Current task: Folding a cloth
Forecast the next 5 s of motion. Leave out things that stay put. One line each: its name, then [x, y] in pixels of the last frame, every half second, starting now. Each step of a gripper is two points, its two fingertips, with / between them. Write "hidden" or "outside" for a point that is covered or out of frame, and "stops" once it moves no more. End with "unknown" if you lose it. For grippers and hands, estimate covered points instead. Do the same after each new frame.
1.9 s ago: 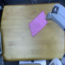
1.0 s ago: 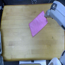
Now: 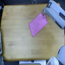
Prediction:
pink cloth: [38, 24] [38, 24] [38, 24] [38, 24] [38, 23] [38, 23] [39, 22] [39, 22] [38, 23] [37, 23] [36, 25]
robot gripper: [43, 15]/[49, 16] [43, 16]/[48, 17] [43, 17]/[48, 18] [43, 17]/[48, 18] [43, 17]/[47, 17] [43, 16]/[46, 16] [44, 16]/[45, 15] [45, 16]/[46, 15] [43, 16]/[44, 16] [42, 17]/[42, 17] [39, 22]/[40, 22]

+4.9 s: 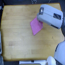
pink cloth: [36, 25] [36, 26] [35, 27] [35, 27] [35, 27] [34, 28] [34, 29] stops
robot gripper: [39, 22]/[40, 21] [36, 24]/[37, 24] [33, 27]/[34, 26] [33, 27]/[34, 27] [32, 25]/[34, 25] [31, 24]/[35, 24] [30, 22]/[35, 23] [30, 20]/[36, 20] [31, 15]/[37, 15] [34, 9]/[40, 10] [39, 4]/[46, 5]

